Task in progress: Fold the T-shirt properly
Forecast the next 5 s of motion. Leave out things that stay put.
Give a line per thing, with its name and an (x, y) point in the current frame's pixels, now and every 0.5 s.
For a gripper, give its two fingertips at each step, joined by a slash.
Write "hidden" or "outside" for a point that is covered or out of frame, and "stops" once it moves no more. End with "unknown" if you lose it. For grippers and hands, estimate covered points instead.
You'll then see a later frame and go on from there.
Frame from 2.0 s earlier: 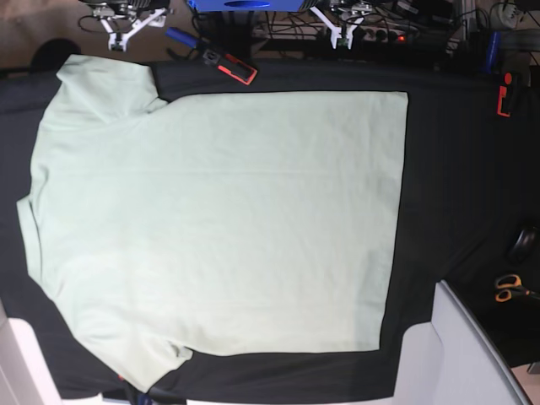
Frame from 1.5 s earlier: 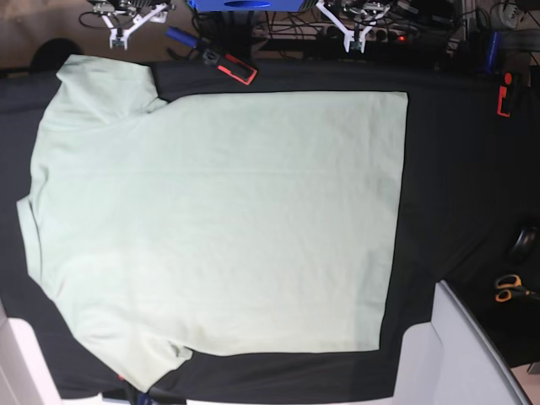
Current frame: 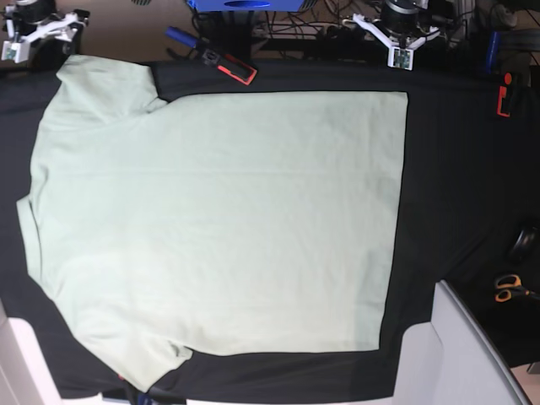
robot's left gripper: (387, 60)/(386, 60) (394, 66)/(393, 66) (406, 70)/(406, 70) (409, 74)/(409, 74) (409, 74)/(409, 74) (410, 74)/(409, 74) (410, 73)/(409, 73) (412, 74)/(403, 73) (409, 74)/(388, 72) (388, 68)/(386, 68) (401, 63)/(401, 63)
robot's right gripper: (75, 49)/(43, 41) (93, 98)/(58, 94) (43, 101)/(14, 86) (64, 103)/(37, 87) (69, 95)/(42, 79) (80, 94)/(50, 81) (85, 100)/(66, 94) (83, 101)/(81, 100) stops

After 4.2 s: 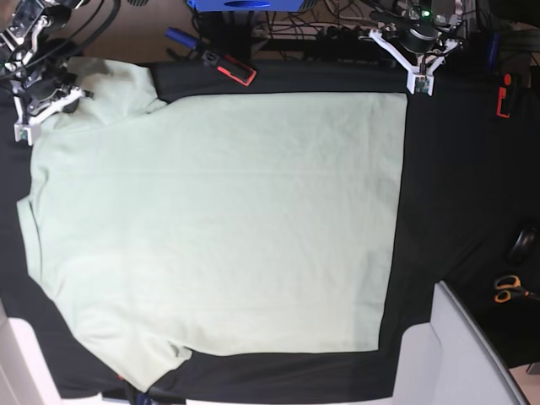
robot's left gripper: (402, 72)/(382, 70) (393, 81)/(393, 81) (404, 78)/(404, 78) (442, 85)/(423, 87) (426, 85)/(407, 86) (422, 87)/(404, 89) (430, 91)/(404, 92) (426, 99)/(403, 105) (412, 92)/(390, 99) (389, 103)/(371, 107) (379, 101)/(378, 101)

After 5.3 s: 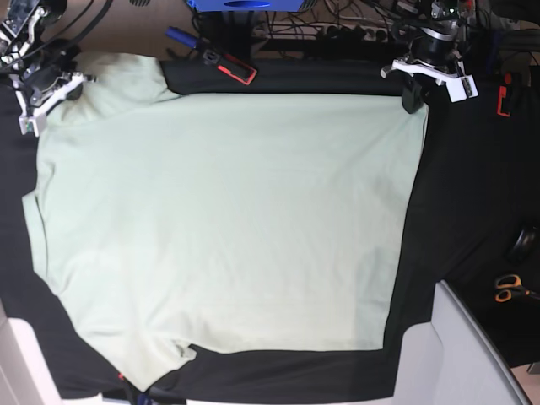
pale green T-shirt: (215, 219) (214, 225) (213, 231) (212, 237) (212, 244) (212, 252) (213, 257) stops
robot's left gripper: (408, 105)/(407, 105) (408, 105)/(407, 105) (410, 120)/(409, 120) (413, 148)/(412, 148) (405, 166)/(404, 166) (398, 176)/(397, 176) (397, 187)/(395, 188) (391, 199)/(390, 200) (388, 197)/(386, 197) (389, 209)/(387, 209) (388, 214)/(386, 214)
robot's right gripper: (79, 92)/(77, 91) (58, 101)/(56, 100) (58, 123)/(57, 123) (65, 151)/(64, 151) (53, 170)/(51, 170) (58, 191)/(56, 191) (78, 209)/(77, 209) (82, 214)/(81, 214) (85, 219)/(83, 219) (85, 222)/(84, 222) (86, 226)/(85, 226)

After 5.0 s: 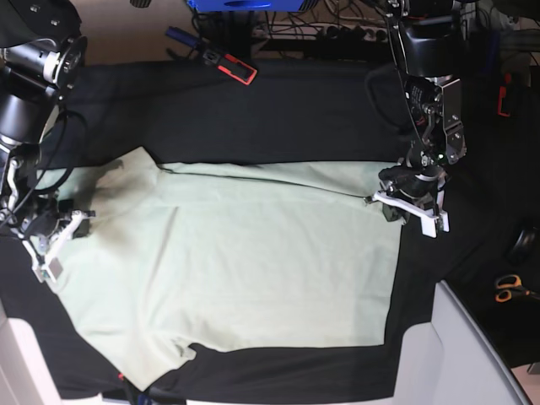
robot's left gripper: (388, 214)/(386, 214) (390, 213)/(388, 214) (391, 223)/(390, 223) (415, 237)/(396, 242) (431, 168)/(431, 168) (428, 147)/(428, 147) stops
robot's right gripper: (86, 226)/(85, 226) (88, 235)/(87, 235) (90, 237)/(89, 237) (93, 258)/(64, 260) (119, 170)/(87, 172) (161, 154)/(135, 151) (166, 166)/(141, 162) (150, 178)/(150, 178) (140, 165)/(114, 160) (150, 170)/(130, 164) (148, 173)/(130, 167)

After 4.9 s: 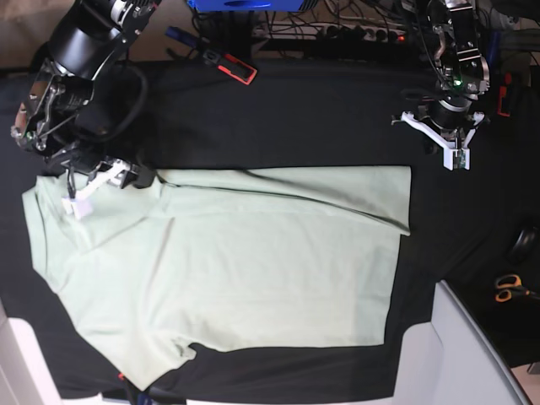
robot's left gripper: (428, 147)/(428, 147) (428, 147)/(428, 147) (428, 147)/(428, 147) (428, 147)/(428, 147) (428, 147)/(428, 147) (427, 141)/(427, 141) (427, 138)/(427, 138) stops
robot's right gripper: (151, 179)/(134, 173) (150, 155)/(133, 149) (149, 171)/(136, 167) (150, 175)/(149, 174) (143, 228)/(142, 228) (165, 258)/(164, 258) (167, 259)/(167, 259) (168, 281)/(144, 280) (119, 227)/(102, 211) (123, 214)/(106, 198) (119, 207)/(118, 206)

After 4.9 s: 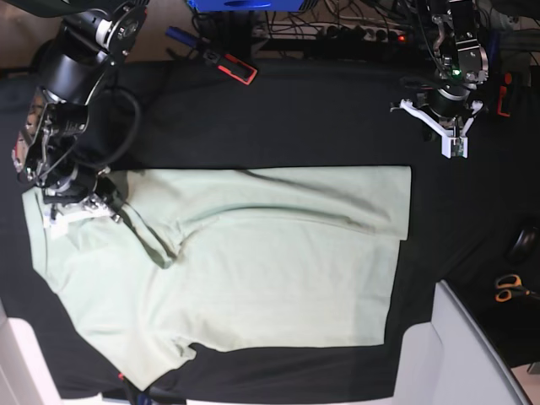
robot's left gripper: (427, 134)/(427, 134) (427, 134)/(427, 134) (427, 134)/(427, 134) (427, 134)/(427, 134) (427, 130)/(426, 130) (429, 132)/(429, 132) (432, 158)/(415, 158) (431, 146)/(405, 151) (435, 136)/(409, 142) (435, 134)/(409, 140) (434, 131)/(408, 137)
robot's right gripper: (120, 205)/(119, 204) (113, 236)/(112, 236) (101, 257)/(101, 257) (116, 276)/(115, 275) (117, 293)/(117, 293) (125, 292)/(112, 286) (123, 211)/(123, 211) (56, 174)/(39, 158) (59, 187)/(51, 163) (54, 203)/(48, 178) (72, 207)/(67, 196)

